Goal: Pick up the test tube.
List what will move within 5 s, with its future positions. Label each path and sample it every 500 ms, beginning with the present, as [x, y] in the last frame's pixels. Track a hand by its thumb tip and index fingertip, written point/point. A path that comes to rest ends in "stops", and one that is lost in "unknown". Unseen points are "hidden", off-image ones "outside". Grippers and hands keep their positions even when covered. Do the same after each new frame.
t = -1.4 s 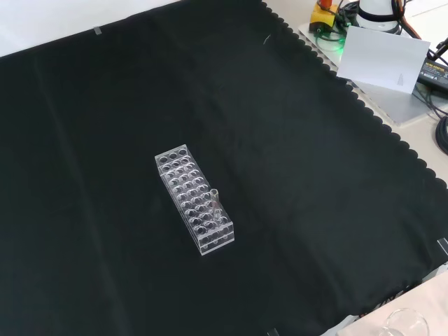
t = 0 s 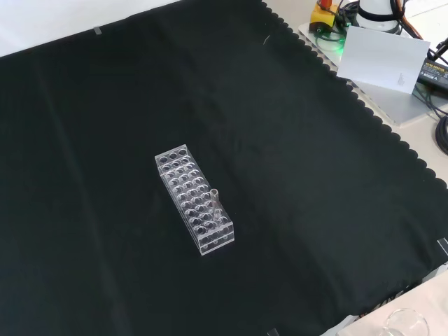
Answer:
white five-fingered robot hand: outside outside outside [228, 15]/[169, 10] [209, 62]/[150, 66] [211, 119]/[155, 132] [217, 173]/[165, 196] [225, 189]/[178, 214] [229, 184]/[189, 206] [235, 185]/[205, 201] [235, 188]/[211, 202]

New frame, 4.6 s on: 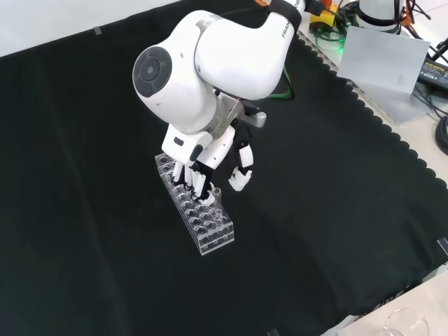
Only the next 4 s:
clear test tube: [218, 209] [219, 208] [220, 208] [221, 208] [221, 207] [217, 205] [214, 203] [212, 196] [209, 183]
white five-fingered robot hand: [236, 186]/[208, 201] [235, 189]/[211, 203] [234, 192]/[214, 204] [233, 195]/[218, 206] [230, 197]/[219, 204] [227, 194]/[217, 202] [224, 190]/[215, 200] [222, 182]/[213, 193] [220, 167]/[211, 177]

